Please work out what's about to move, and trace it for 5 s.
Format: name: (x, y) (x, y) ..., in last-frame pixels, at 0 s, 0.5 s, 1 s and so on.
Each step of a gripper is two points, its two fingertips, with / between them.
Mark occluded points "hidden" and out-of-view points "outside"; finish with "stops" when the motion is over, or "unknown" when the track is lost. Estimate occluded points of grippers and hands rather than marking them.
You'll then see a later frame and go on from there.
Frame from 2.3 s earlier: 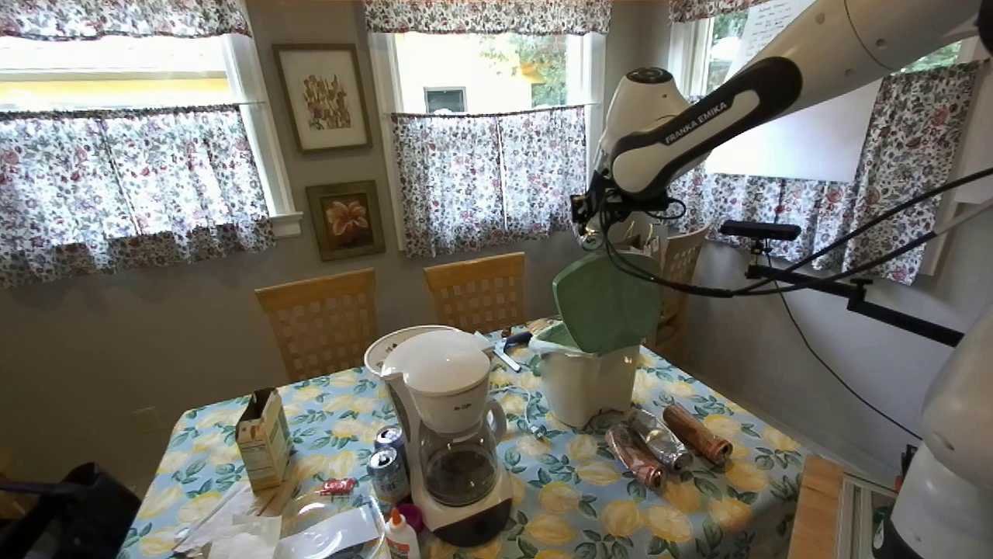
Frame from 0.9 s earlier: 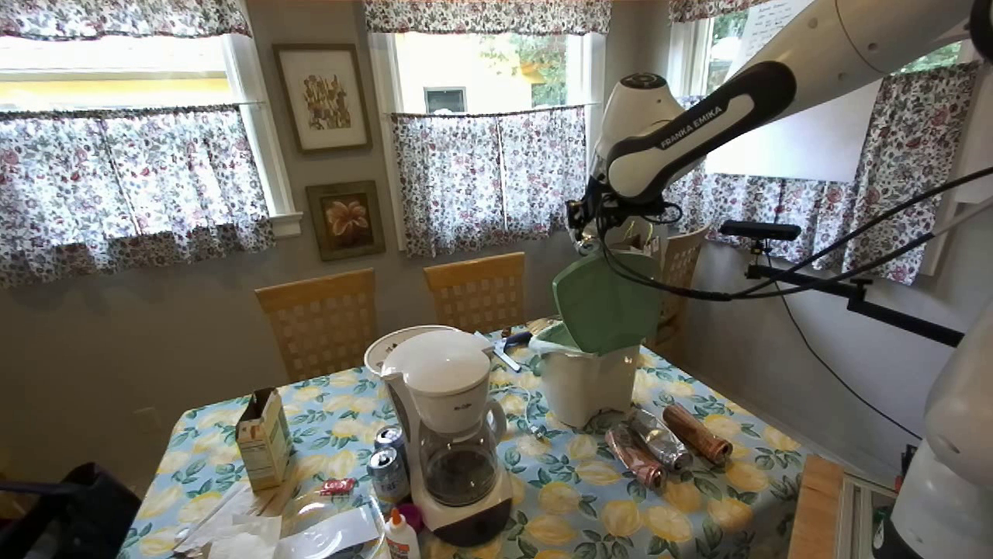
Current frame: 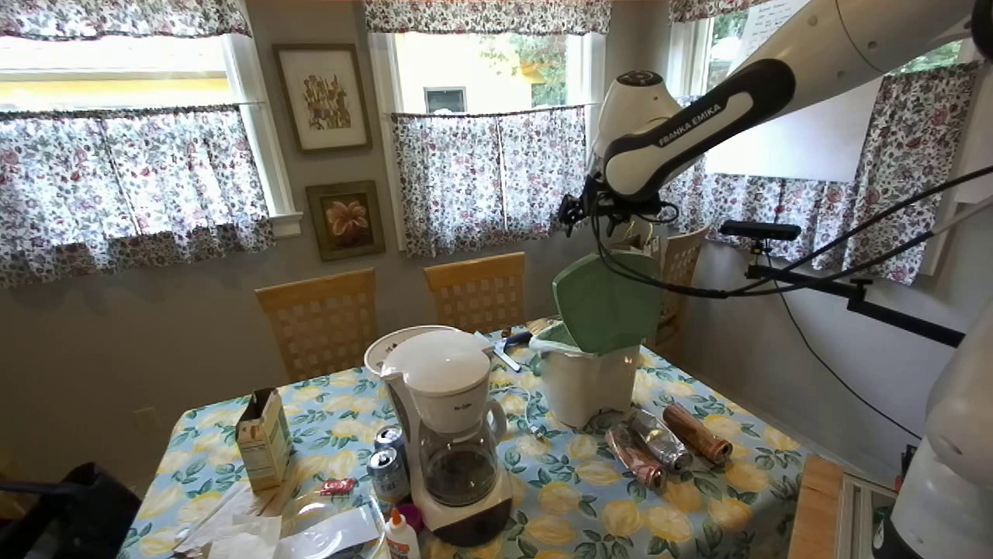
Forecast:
gripper: (607, 233)/(570, 234) (603, 218)/(564, 216) (603, 228)/(561, 227) (623, 262)/(579, 264) (641, 300)/(598, 302) (653, 314)/(611, 318) (655, 319)/(612, 322) (646, 346)/(605, 352) (639, 371)/(600, 383) (638, 373)/(601, 387) (642, 381)/(606, 397)

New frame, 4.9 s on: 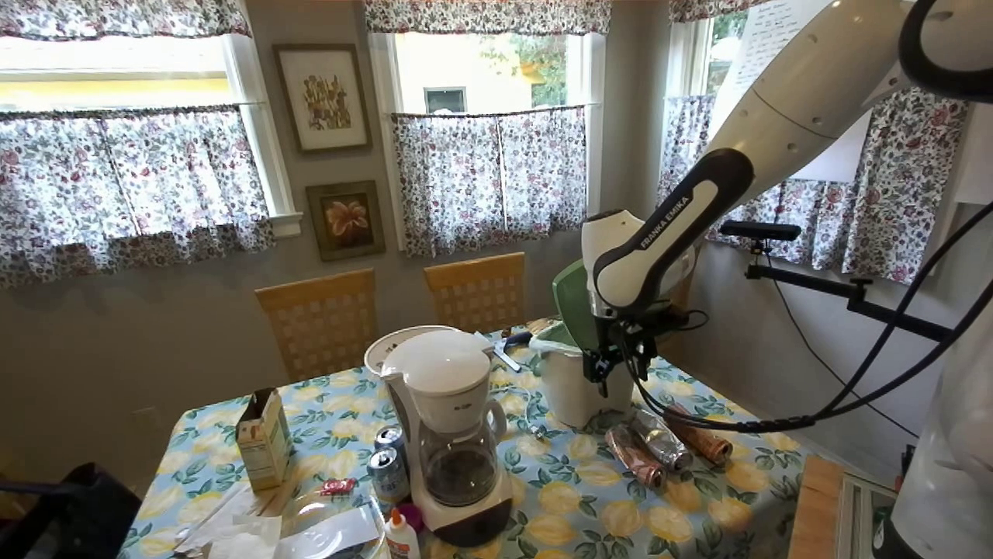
gripper: (642, 378)/(606, 394) (638, 402)/(604, 421) (633, 416)/(602, 439) (626, 420)/(597, 443) (626, 424)/(596, 448) (633, 431)/(605, 457) (636, 431)/(609, 460) (633, 442)/(615, 463) (634, 444)/(617, 464) (635, 448)/(624, 462) (633, 452)/(632, 454)

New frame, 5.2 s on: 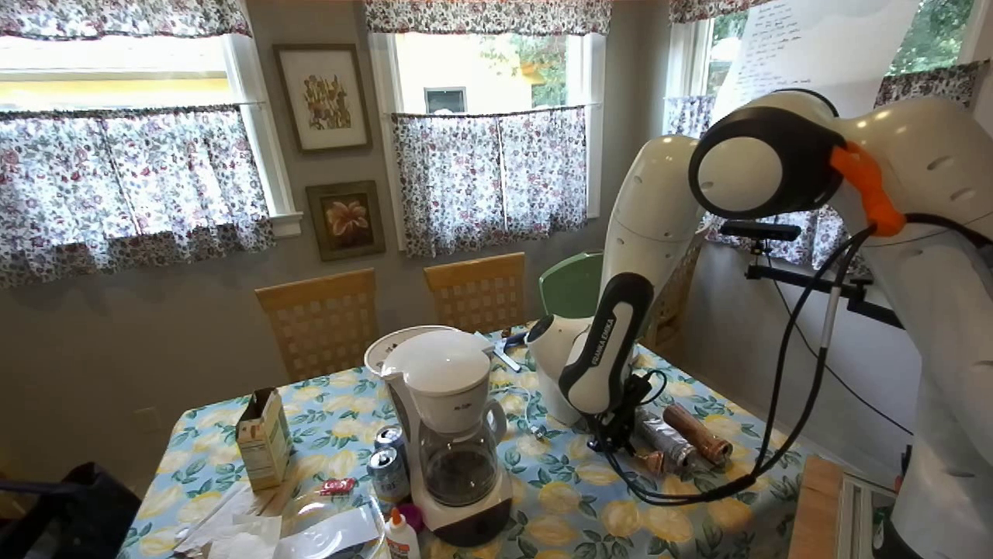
crushed pink can: (636, 447) (623, 447) (608, 437) (595, 426) (585, 416) (582, 394) (576, 369) (571, 344) (574, 312) (582, 282) (585, 269)
gripper: (631, 450)/(631, 451) (616, 448)/(615, 449) (604, 435)/(603, 435) (594, 427)/(593, 428) (588, 412)/(587, 412) (588, 389)/(587, 390) (580, 369)/(579, 369) (577, 340)/(576, 340) (581, 308)/(580, 308) (589, 278)/(588, 278) (592, 266)/(591, 266)

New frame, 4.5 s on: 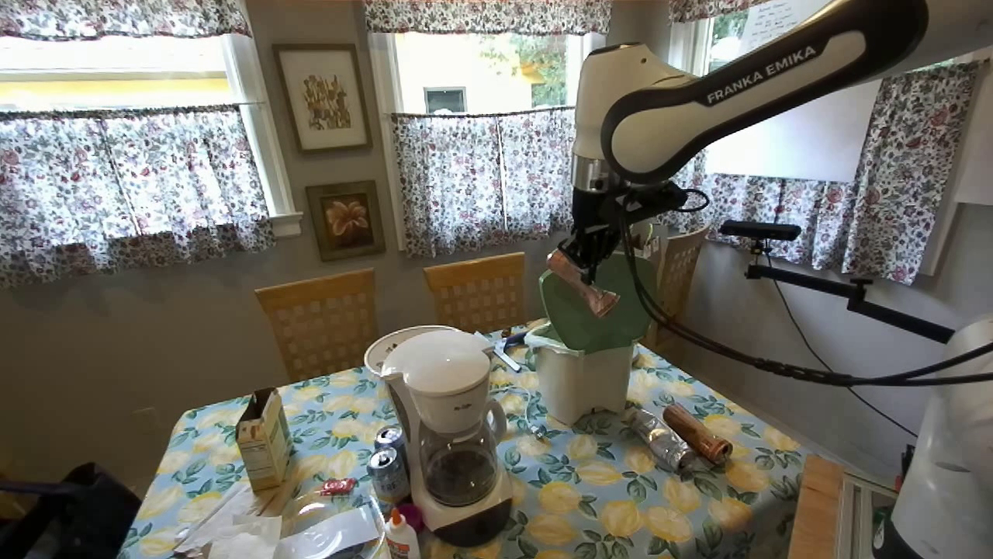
crushed pink can: (582, 283) (585, 270) (587, 242) (591, 217) (599, 207) (601, 201) (601, 200) (598, 201) (598, 206) (599, 213) (598, 220)
gripper: (589, 280)/(588, 281) (592, 266)/(591, 266) (591, 254)/(590, 255) (596, 213)/(595, 213) (605, 205)/(604, 206) (608, 198)/(607, 198) (605, 197)/(604, 197) (600, 201)/(599, 201) (600, 209)/(599, 209) (603, 215)/(602, 215) (603, 218)/(602, 218)

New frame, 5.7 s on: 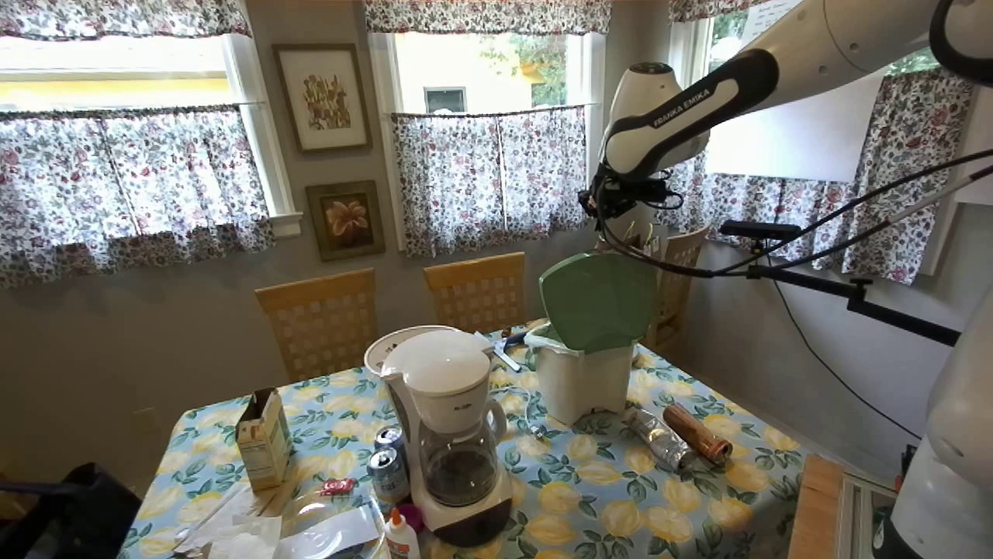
green bin lid: (597, 301) (597, 301) (597, 301) (597, 301) (597, 301) (597, 301) (597, 301) (595, 307) (591, 320) (586, 332) (586, 332)
gripper: (599, 228)/(598, 227) (597, 233)/(593, 233) (604, 232)/(579, 231) (603, 225)/(565, 223) (607, 236)/(567, 234) (621, 254)/(579, 255) (621, 264)/(583, 266) (617, 266)/(582, 270) (619, 269)/(584, 273) stops

